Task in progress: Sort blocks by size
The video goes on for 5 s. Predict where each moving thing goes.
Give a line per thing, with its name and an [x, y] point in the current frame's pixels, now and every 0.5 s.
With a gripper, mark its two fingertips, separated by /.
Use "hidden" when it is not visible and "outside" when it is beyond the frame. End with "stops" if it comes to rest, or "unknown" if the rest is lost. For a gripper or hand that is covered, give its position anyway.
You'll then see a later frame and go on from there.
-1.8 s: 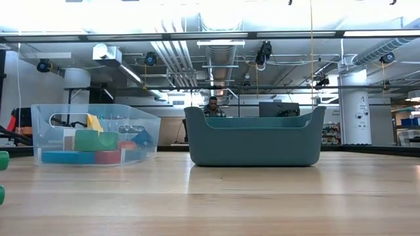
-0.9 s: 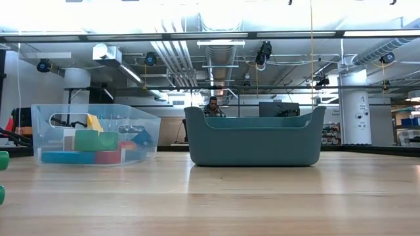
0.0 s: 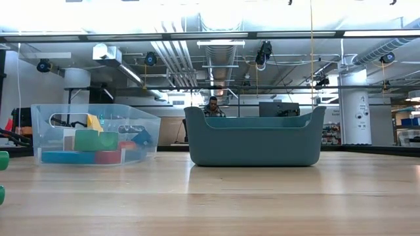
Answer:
orange block: hidden hidden hidden hidden hidden hidden hidden [311, 38] [275, 66] [249, 107] [245, 138]
right gripper: outside outside outside outside outside outside outside [299, 38]/[311, 43] [260, 57]/[279, 67] [246, 51]/[263, 70] [268, 22]/[277, 48]

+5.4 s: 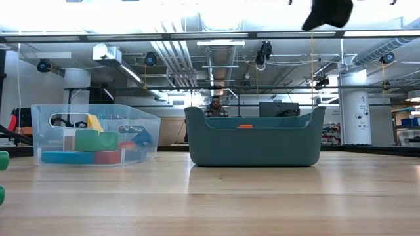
green block: [1, 177] [1, 177] [1, 177] [1, 177] [71, 125] [158, 61] [240, 28] [236, 93] hidden hidden hidden
left gripper: outside outside outside [1, 191]/[0, 184] [74, 137]/[68, 135] [166, 69]/[152, 74] [252, 35]/[233, 42] [243, 84]/[225, 88] [232, 16]/[215, 37] outside outside
right gripper: [299, 0]/[303, 29] [321, 26]/[317, 59] [322, 28]/[317, 59] [322, 31]/[317, 59] [324, 34]/[319, 61] [326, 38]/[322, 64] [330, 43]/[327, 68] [362, 32]/[359, 59] [358, 25]/[358, 54] [358, 26]/[354, 55] [357, 27]/[352, 55]

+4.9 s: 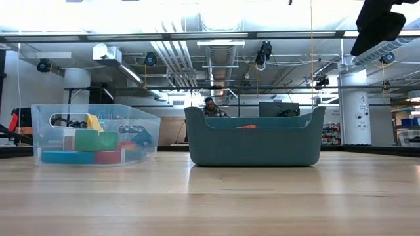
orange block: hidden hidden hidden hidden [238, 88] [226, 129] hidden hidden hidden hidden hidden
left gripper: outside outside outside outside [254, 85]/[233, 84] [238, 82]/[226, 88] [207, 2]/[200, 17] outside [140, 3]/[121, 0] [122, 0]/[99, 0] [99, 6]/[77, 5]
right gripper: [357, 28]/[352, 55] [356, 24]/[351, 55] [353, 22]/[349, 53] [352, 22]/[349, 53] [351, 22]/[350, 53] [344, 17]/[348, 50] [322, 3]/[331, 32] [270, 0]/[277, 5] [281, 0]/[268, 0] [310, 0]/[285, 0] [346, 0]/[321, 3]

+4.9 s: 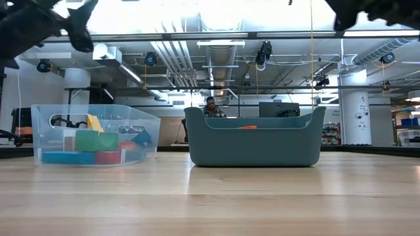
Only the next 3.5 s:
left gripper: [98, 0]/[75, 0] [103, 31]/[84, 24] [108, 56]/[91, 45] stops
right gripper: [345, 0]/[320, 0] [352, 0]/[325, 14] [358, 0]/[327, 28] stops

